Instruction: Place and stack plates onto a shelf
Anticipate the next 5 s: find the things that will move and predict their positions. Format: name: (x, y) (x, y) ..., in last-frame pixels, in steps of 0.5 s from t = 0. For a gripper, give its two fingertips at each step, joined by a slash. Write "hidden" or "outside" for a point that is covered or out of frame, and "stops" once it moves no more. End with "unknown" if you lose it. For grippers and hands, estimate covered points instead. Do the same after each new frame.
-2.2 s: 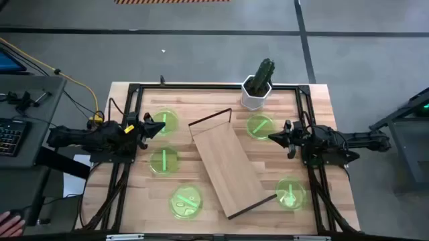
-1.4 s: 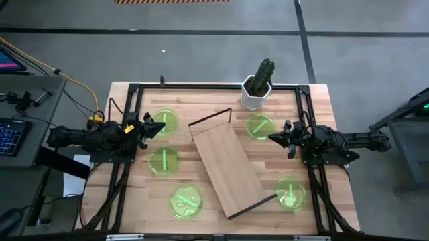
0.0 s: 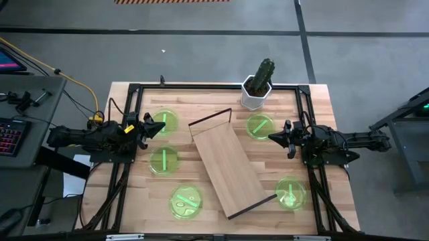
robot's left gripper: (165, 124)/(165, 124) (165, 124)/(165, 124) (165, 124)/(165, 124) (165, 124)/(165, 124) (165, 124)/(165, 124) (165, 124)/(165, 124) (165, 124)/(165, 124) (165, 124)/(165, 124) (163, 119)/(163, 119) (164, 100)/(170, 103) (158, 107)/(166, 108)

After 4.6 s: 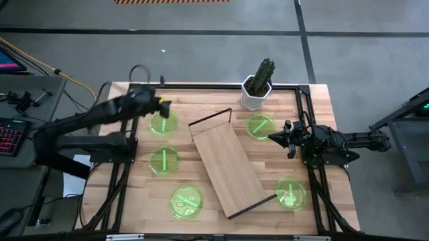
robot's left gripper: (165, 98)/(171, 101) (158, 106)/(166, 107) (153, 109)/(161, 111) (152, 112)/(160, 114) (155, 118)/(163, 120) (162, 104)/(169, 107) (163, 106)/(168, 111) (162, 109)/(166, 115) (163, 106)/(166, 112) (160, 110)/(163, 116) (161, 108)/(162, 108)

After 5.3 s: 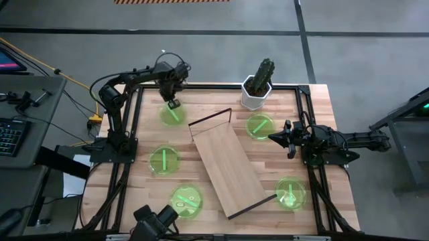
translucent green plate: (174, 114) (183, 96) (187, 90) (209, 110) (226, 146) (223, 145) (219, 145) (219, 147) stops
robot's left gripper: (166, 100)/(166, 100) (171, 85)/(171, 85) (167, 77)/(167, 77) (196, 105)/(197, 105) (206, 143)/(206, 143) (203, 152)/(203, 152) (203, 145)/(203, 145) (201, 145)/(205, 145) (185, 155)/(189, 160) (171, 169)/(172, 176) (165, 175)/(165, 183)

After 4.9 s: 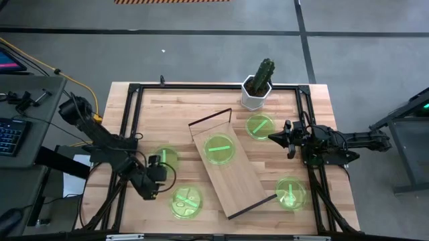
translucent green plate: (164, 161) (164, 161) (164, 160) (174, 164) (203, 159) (218, 153) (220, 149) stops
robot's left gripper: (166, 177)/(165, 185) (165, 172)/(165, 179) (165, 173)/(165, 175) (167, 178)/(167, 178) (204, 171)/(204, 171) (213, 165)/(213, 165) (214, 158)/(214, 159) (214, 155)/(213, 159) (212, 153)/(211, 161) (196, 135)/(195, 141) (195, 127)/(195, 132)
robot's right gripper: (269, 137)/(269, 137) (269, 137)/(269, 137) (269, 137)/(269, 137) (269, 137)/(269, 137) (269, 137)/(269, 137) (269, 137)/(269, 137) (269, 137)/(269, 137) (269, 137)/(269, 137) (269, 137)/(269, 137) (269, 137)/(269, 137) (273, 129)/(273, 129)

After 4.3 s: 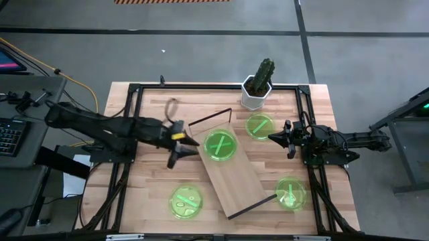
robot's left gripper: (200, 145)/(199, 152) (195, 128)/(195, 134) (194, 120)/(195, 125) (190, 114)/(191, 119) (182, 110)/(183, 115) (182, 111)/(183, 116) (182, 110)/(183, 116) (182, 111)/(183, 115) (180, 106)/(182, 111) stops
robot's right gripper: (269, 137)/(269, 137) (269, 137)/(269, 137) (278, 116)/(278, 116) (273, 122)/(277, 123) (271, 124)/(278, 127) (269, 124)/(276, 127) (272, 126)/(272, 126) (274, 123)/(274, 123) (277, 128)/(277, 128) (270, 126)/(275, 129) (271, 124)/(274, 128)

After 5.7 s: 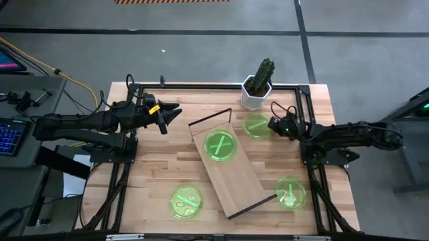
translucent green plate: (258, 125) (258, 125) (249, 134) (233, 142) (221, 144) stops
robot's left gripper: (179, 104)/(182, 109) (179, 104)/(182, 109) (179, 103)/(181, 108) (179, 103)/(181, 107) (179, 103)/(181, 107) (180, 107)/(183, 111) (180, 106)/(182, 111) (180, 103)/(182, 108) (194, 158)/(193, 164) (187, 184)/(186, 191) (187, 181)/(185, 187)
robot's right gripper: (270, 127)/(270, 127) (267, 120)/(267, 120) (266, 125)/(266, 125) (242, 132)/(242, 132) (234, 138)/(234, 138) (231, 139)/(233, 139) (249, 138)/(255, 135) (255, 143)/(259, 138) (252, 142)/(255, 138) (249, 132)/(252, 130) (249, 131)/(253, 128)

